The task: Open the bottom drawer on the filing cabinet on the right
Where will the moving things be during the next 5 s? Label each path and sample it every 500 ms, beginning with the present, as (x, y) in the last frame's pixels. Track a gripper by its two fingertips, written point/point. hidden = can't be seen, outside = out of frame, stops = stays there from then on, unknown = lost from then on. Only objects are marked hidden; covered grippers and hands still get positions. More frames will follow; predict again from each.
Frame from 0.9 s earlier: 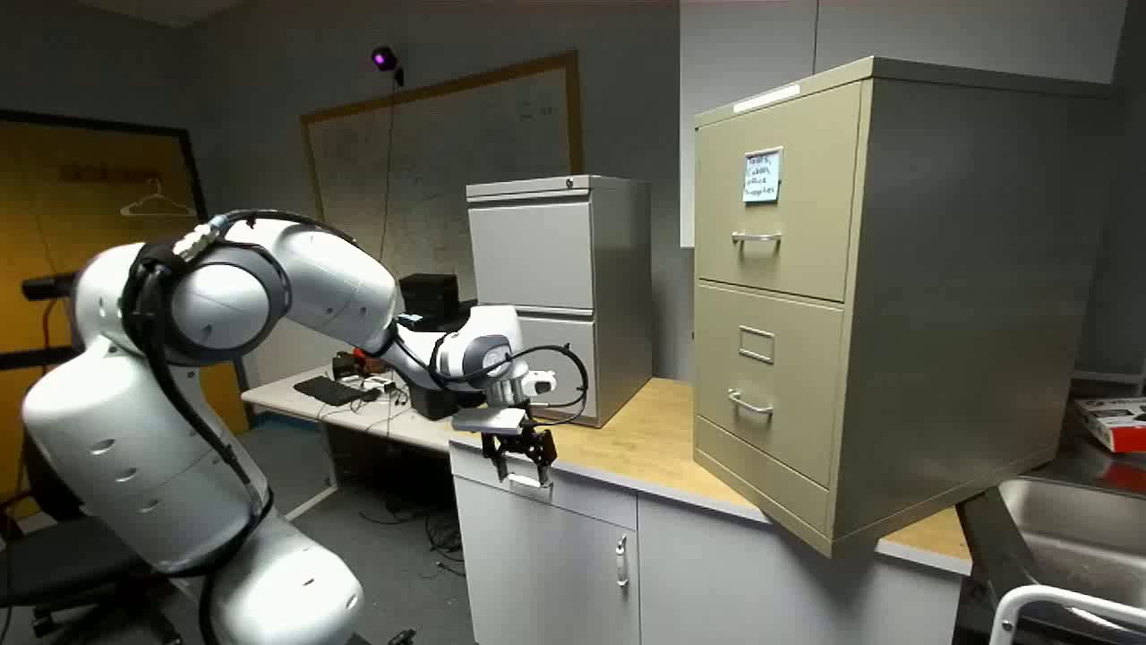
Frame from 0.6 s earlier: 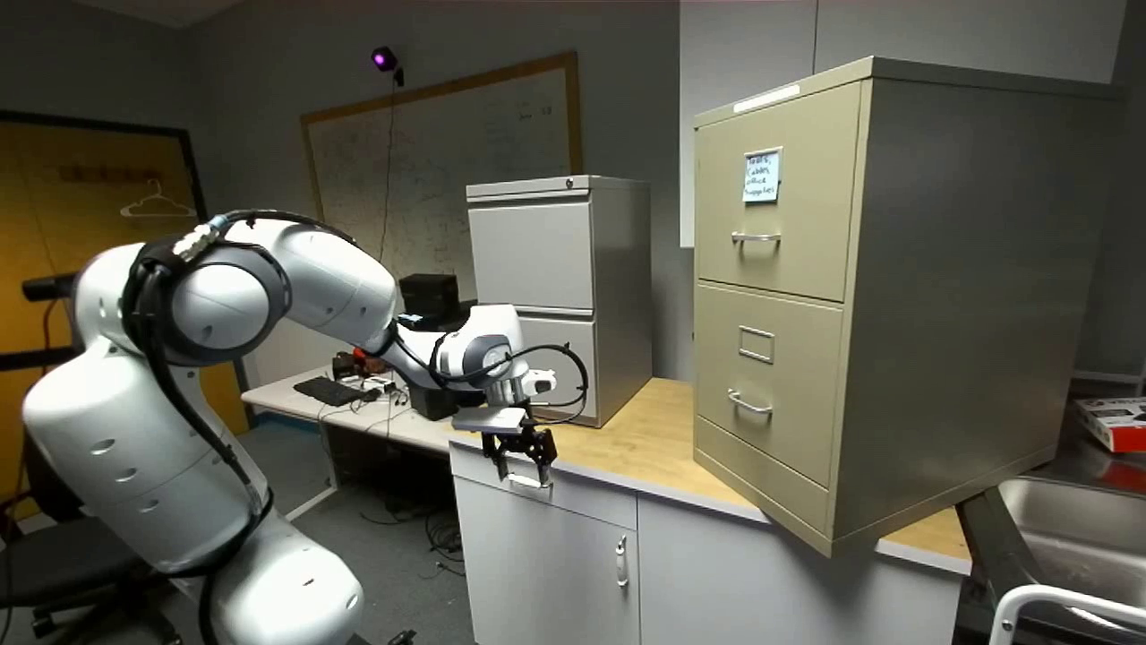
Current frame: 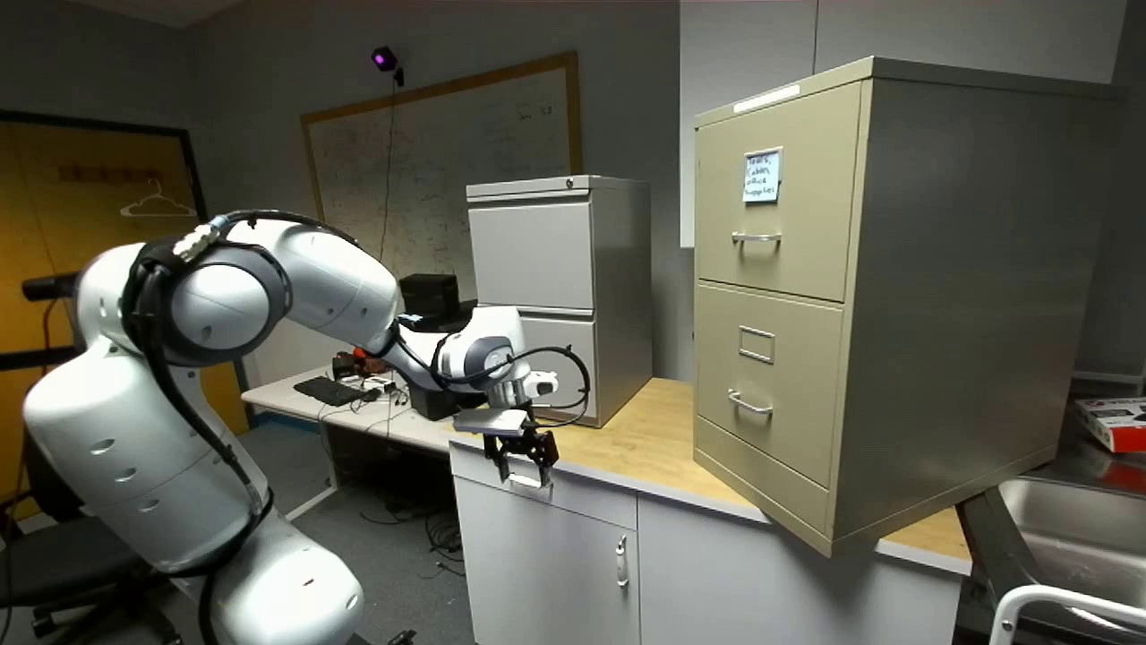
gripper: (546, 483)/(508, 478) (592, 469)/(556, 460) (655, 453)/(618, 433) (726, 420)/(685, 390) (753, 391)/(714, 355) (762, 418)/(730, 379) (782, 435)/(757, 393) (774, 439)/(751, 397) (764, 444)/(748, 405) (753, 421)/(748, 407) (750, 418)/(748, 416)

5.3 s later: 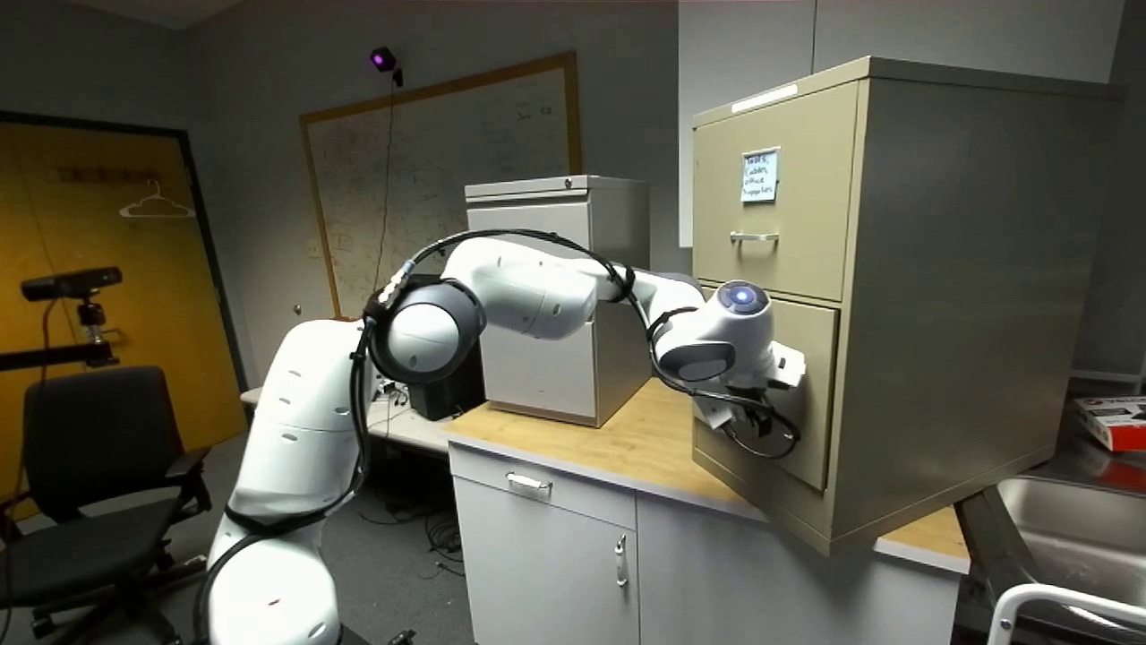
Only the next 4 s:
beige filing cabinet drawer: (761, 378) (755, 384) (745, 391) (729, 396) (713, 402) (697, 409) (680, 414) (686, 412) (691, 411)
gripper: (747, 420)/(745, 417) (731, 426)/(730, 423) (705, 435)/(703, 432) (676, 443)/(674, 440) (645, 452)/(644, 449) (615, 460)/(613, 457) (596, 473)/(591, 461) (615, 491)/(598, 456) (624, 482)/(606, 447)

